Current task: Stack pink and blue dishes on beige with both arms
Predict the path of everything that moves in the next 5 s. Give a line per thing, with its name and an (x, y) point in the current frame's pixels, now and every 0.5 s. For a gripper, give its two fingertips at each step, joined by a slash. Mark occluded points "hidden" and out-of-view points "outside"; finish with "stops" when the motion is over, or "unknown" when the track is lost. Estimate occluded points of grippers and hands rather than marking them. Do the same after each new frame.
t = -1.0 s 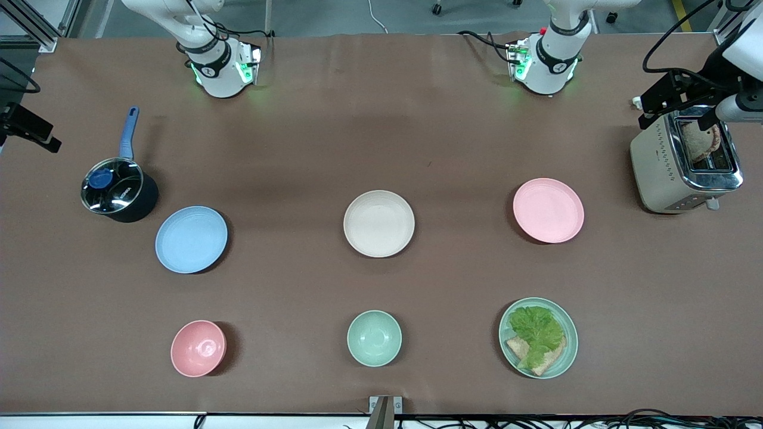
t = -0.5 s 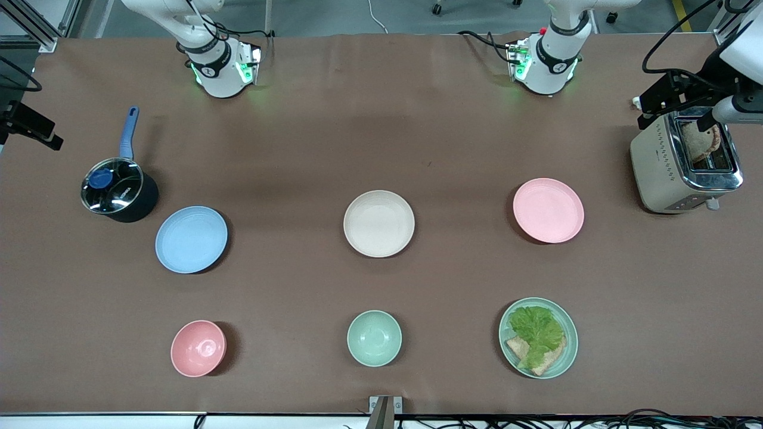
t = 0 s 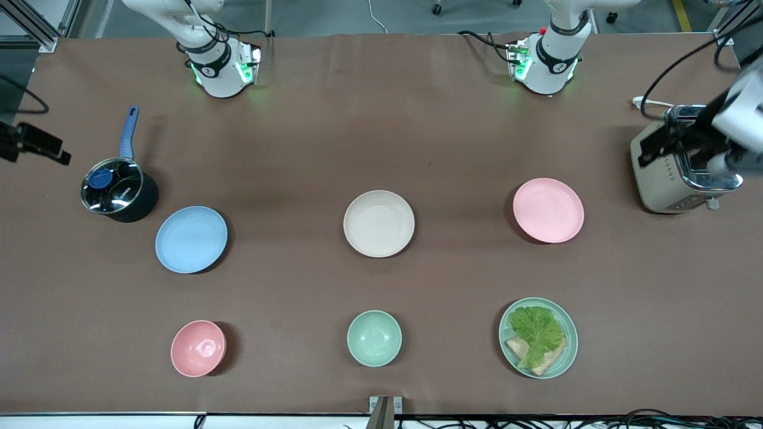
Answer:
pink plate: (548, 211) (548, 211) (548, 211) (548, 211) (528, 211) (490, 211) (446, 212) (389, 214) (380, 222) stops
blue plate: (192, 240) (192, 240) (192, 240) (192, 240) (184, 242) (169, 245) (180, 247) (247, 243) (306, 221) (348, 214) (369, 219)
robot's left gripper: (641, 167)/(688, 167) (607, 207)/(640, 213) (585, 214)/(606, 223) (574, 210)/(587, 216) (580, 217)/(581, 217) (566, 223)/(568, 224) (471, 212)/(472, 212) (420, 207)/(421, 207) (408, 216)/(412, 215) (429, 229)/(454, 228) (539, 223)/(581, 224)
robot's right gripper: (21, 160)/(69, 162) (73, 233)/(108, 228) (129, 250)/(155, 245) (149, 246)/(166, 243) (162, 245)/(165, 244) (131, 244)/(132, 244) (132, 247)/(134, 247) (207, 240)/(209, 241) (272, 212)/(273, 212) (315, 205)/(317, 205) (339, 214)/(340, 214)

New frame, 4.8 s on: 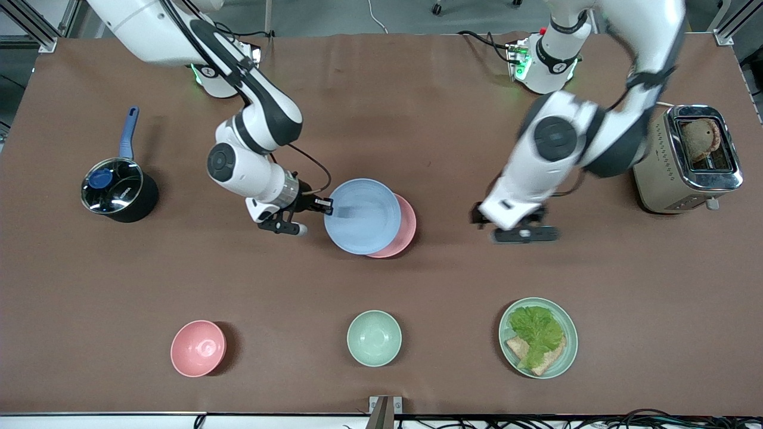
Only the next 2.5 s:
blue plate: (362, 217) (376, 221) stops
robot's left gripper: (480, 226)/(518, 225) (598, 204)/(645, 205) (660, 162)/(714, 162) (679, 137)/(736, 136) (680, 129)/(737, 128) (677, 129)/(733, 128)
robot's right gripper: (328, 210)/(330, 211) (343, 212)/(346, 213) (306, 220)/(327, 220) (178, 209)/(217, 219) (38, 171)/(84, 184) outside/(46, 144)

